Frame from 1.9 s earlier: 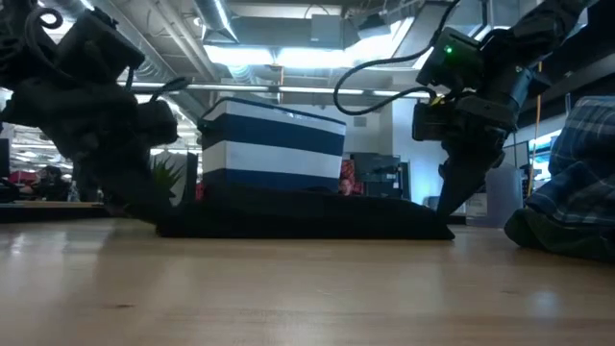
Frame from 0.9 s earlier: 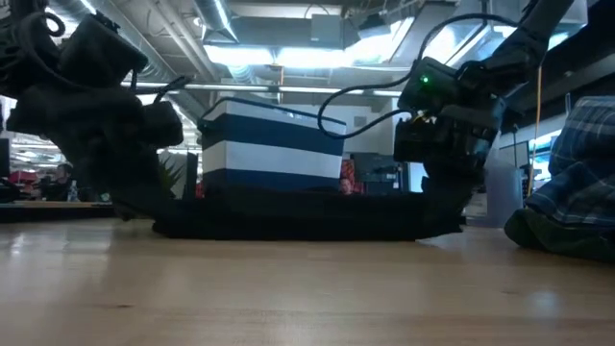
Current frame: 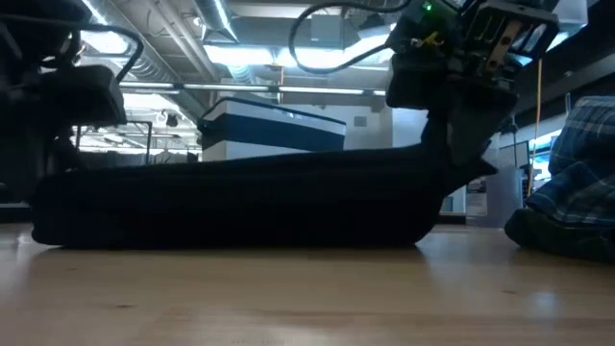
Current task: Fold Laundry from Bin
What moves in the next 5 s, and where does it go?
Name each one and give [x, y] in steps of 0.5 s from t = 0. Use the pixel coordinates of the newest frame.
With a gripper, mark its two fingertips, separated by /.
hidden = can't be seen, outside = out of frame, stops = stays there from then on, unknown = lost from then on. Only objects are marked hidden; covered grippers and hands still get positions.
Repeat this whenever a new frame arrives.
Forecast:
black garment: [248, 202] [226, 203] [211, 221] [173, 231] [182, 231] [190, 231] [187, 231] [181, 231] stops
robot's left gripper: [23, 197]/[22, 197] outside outside outside outside [42, 179]/[41, 178] outside outside [103, 127]/[79, 99] [49, 252]/[16, 239] [51, 251]/[11, 239]
robot's right gripper: [450, 151]/[446, 159] [469, 162]/[463, 172] [399, 166]/[396, 182] [362, 170]/[366, 177] [363, 169]/[365, 176] [362, 168]/[364, 176] [359, 167]/[361, 174] [359, 167]/[361, 174] [368, 196]/[367, 201] [371, 216]/[372, 216] [376, 222]/[377, 222]

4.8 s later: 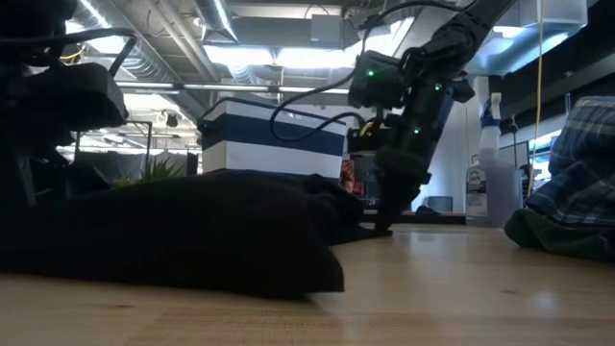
black garment: [180, 232] [183, 231] [183, 231] [182, 230] [181, 229] [181, 229] [178, 228] [178, 232] [170, 236] stops
robot's left gripper: [39, 259]/[2, 247] [78, 245]/[47, 235] [147, 132]/[121, 111] [177, 196]/[137, 186] [141, 252]/[91, 253] [89, 278]/[26, 284] [58, 287]/outside [60, 281]/outside [125, 147]/[83, 136] [145, 144]/[120, 142] [134, 202]/[121, 201]
robot's right gripper: [377, 226]/[377, 226] [367, 200]/[367, 200] [349, 177]/[350, 177] [343, 181]/[346, 181] [347, 204]/[348, 203] [355, 188]/[355, 189] [370, 171]/[370, 171] [406, 183]/[404, 185] [387, 176]/[384, 177] [302, 132]/[301, 133] [271, 140]/[271, 140]

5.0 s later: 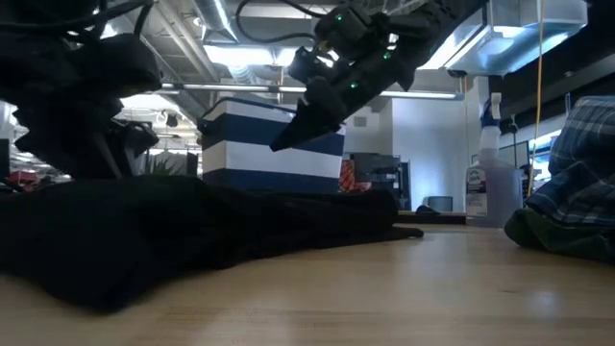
black garment: [168, 236] [168, 236] [171, 245] [171, 246] [171, 246] [171, 246] [171, 246] [171, 246] [217, 250] [267, 249] [313, 243]
robot's left gripper: [134, 202]/[121, 201] [160, 199]/[155, 197] [162, 240]/[161, 240] [166, 224]/[165, 224] [164, 116]/[163, 116] outside outside outside outside [119, 198]/[39, 210] [153, 192]/[87, 202]
robot's right gripper: [271, 140]/[271, 140] [260, 138]/[260, 138] [251, 180]/[251, 180] [278, 194]/[278, 194] [306, 135]/[306, 135] [291, 107]/[291, 107] [281, 68]/[275, 75] [279, 71]/[274, 79] [298, 85]/[289, 89] [389, 147]/[373, 140] [395, 159]/[382, 149]

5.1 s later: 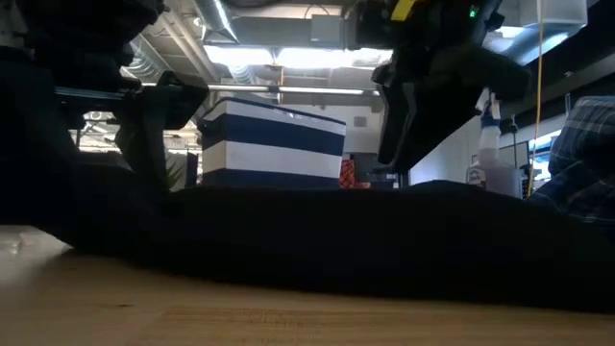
black garment: [322, 242] [322, 242] [317, 242] [295, 240] [285, 242] [272, 239] [245, 217] [221, 146] [202, 136] [200, 152] [206, 161]
robot's left gripper: [158, 192]/[95, 202] [173, 199]/[119, 209] [164, 205]/[113, 212] [114, 224]/[46, 228] [51, 214]/outside [36, 232]/outside outside outside outside [112, 68]/[112, 68] [115, 98]/[115, 98]
robot's right gripper: [396, 158]/[382, 150] [523, 152]/[441, 155] [520, 194]/[437, 171] [522, 268]/[449, 228] [512, 267]/[467, 242] [495, 259]/[474, 247] [478, 180]/[476, 179] outside [347, 58]/[347, 58] [320, 94]/[320, 94] [315, 102]/[315, 102]

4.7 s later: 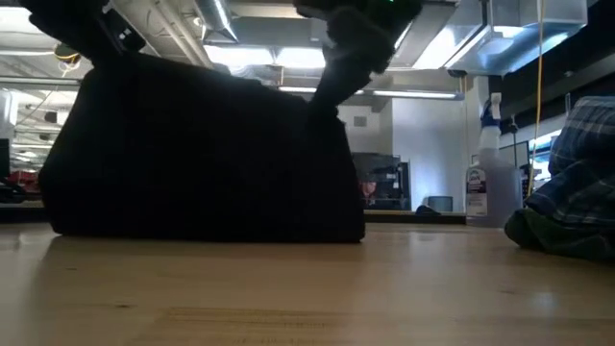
black garment: [200, 159] [215, 161] [219, 170] [204, 173] [205, 150] [199, 152] [189, 197] [191, 208] [192, 209] [190, 213] [187, 217]
robot's left gripper: [125, 72]/[125, 72] [128, 107]/[128, 107] [147, 117]/[147, 117] [135, 108]/[135, 108] [58, 54]/[58, 54] outside [70, 184]/[70, 184] [89, 170]/[81, 166] [120, 110]/[112, 102] [124, 164]/[111, 158] [50, 234]/[38, 234]
robot's right gripper: [308, 107]/[308, 107] [324, 107]/[324, 107] [301, 112]/[301, 112] [294, 130]/[294, 130] [330, 61]/[330, 61] [339, 1]/[339, 1] [315, 173]/[315, 173] [317, 189]/[320, 191] [319, 134]/[323, 143] [315, 117]/[314, 120] [366, 207]/[366, 207]

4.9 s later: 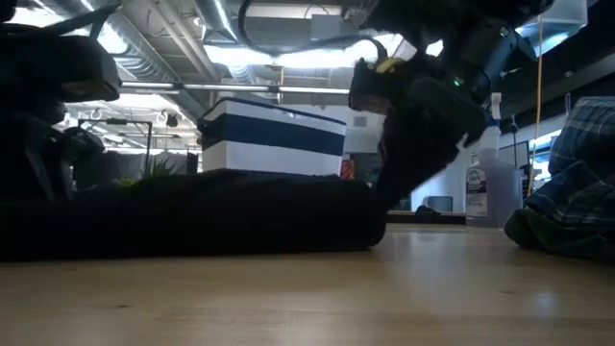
black garment: [187, 217] [184, 214] [184, 214] [190, 218] [192, 220] [199, 221] [206, 221] stops
robot's left gripper: [56, 236]/[44, 236] [69, 182]/[58, 179] [93, 167]/[84, 163] [33, 201]/[20, 199] [82, 127]/[70, 119] outside outside [42, 131]/[28, 125] [140, 130]/[132, 126] [109, 213]/[98, 213] [125, 167]/[115, 164]
robot's right gripper: [358, 201]/[358, 201] [336, 128]/[336, 128] [299, 144]/[299, 144] [340, 223]/[340, 223] [335, 220]/[335, 220] [363, 237]/[363, 237] [394, 210]/[394, 210] [376, 152]/[376, 152] [327, 156]/[327, 156] [344, 191]/[344, 191] [334, 161]/[334, 161]

